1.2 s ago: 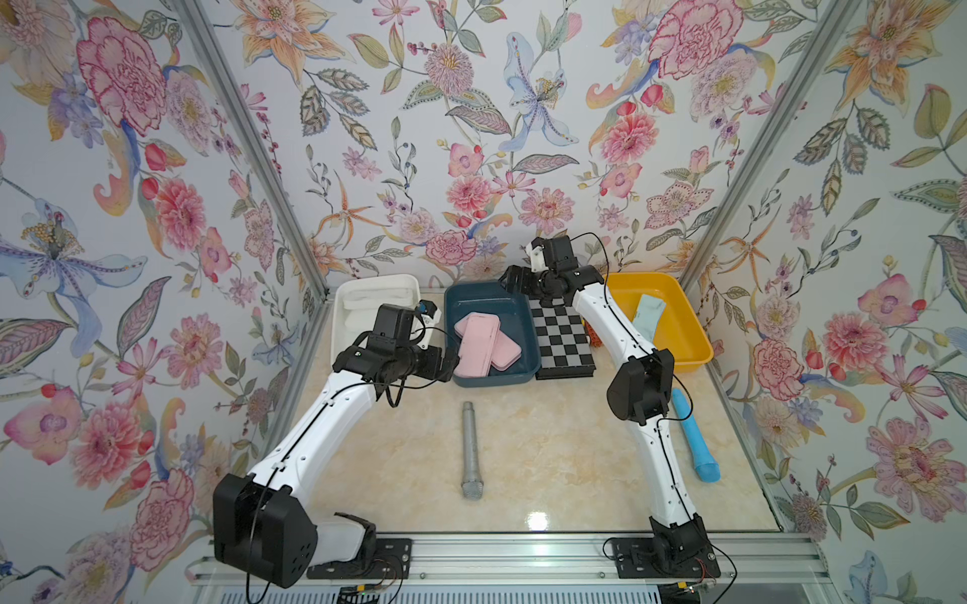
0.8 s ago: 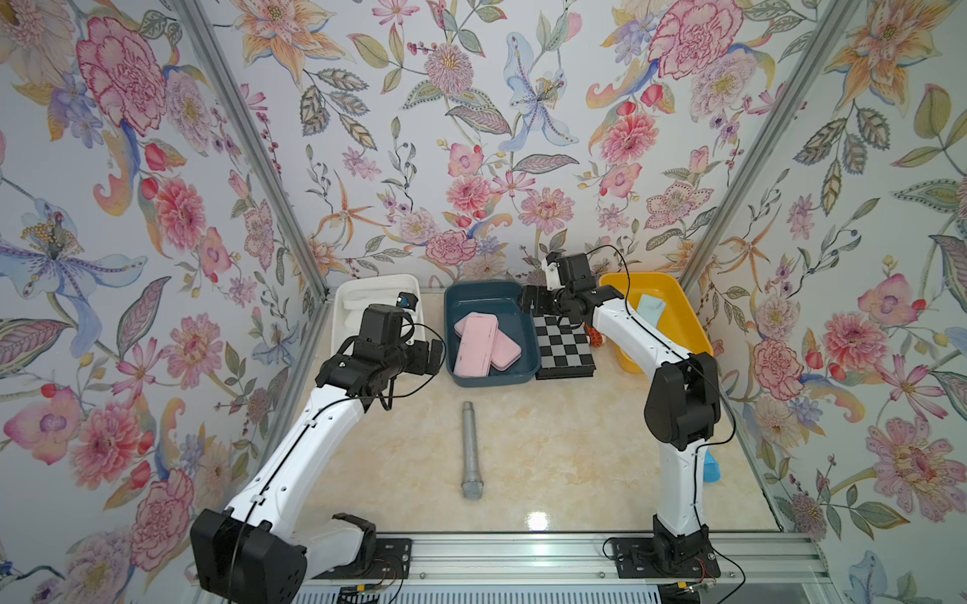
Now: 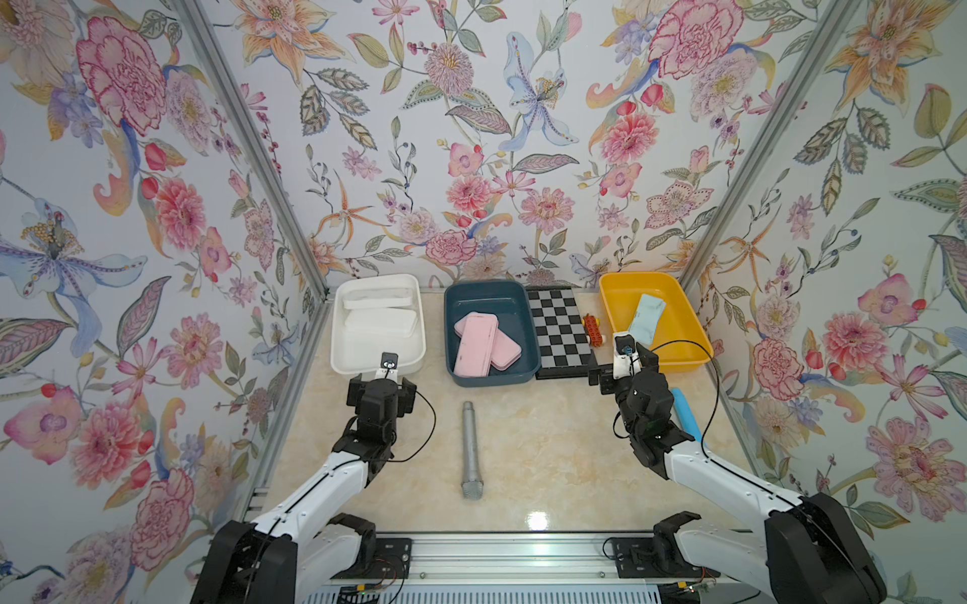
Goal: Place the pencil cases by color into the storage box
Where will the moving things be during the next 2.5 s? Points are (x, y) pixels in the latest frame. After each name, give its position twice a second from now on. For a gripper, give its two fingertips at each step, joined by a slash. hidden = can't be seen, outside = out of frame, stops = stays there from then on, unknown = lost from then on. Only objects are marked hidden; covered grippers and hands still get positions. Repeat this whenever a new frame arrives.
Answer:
robot's right gripper: (594, 352)/(636, 346) (624, 386)/(667, 388) (611, 382)/(652, 379) (615, 369)/(654, 369) stops

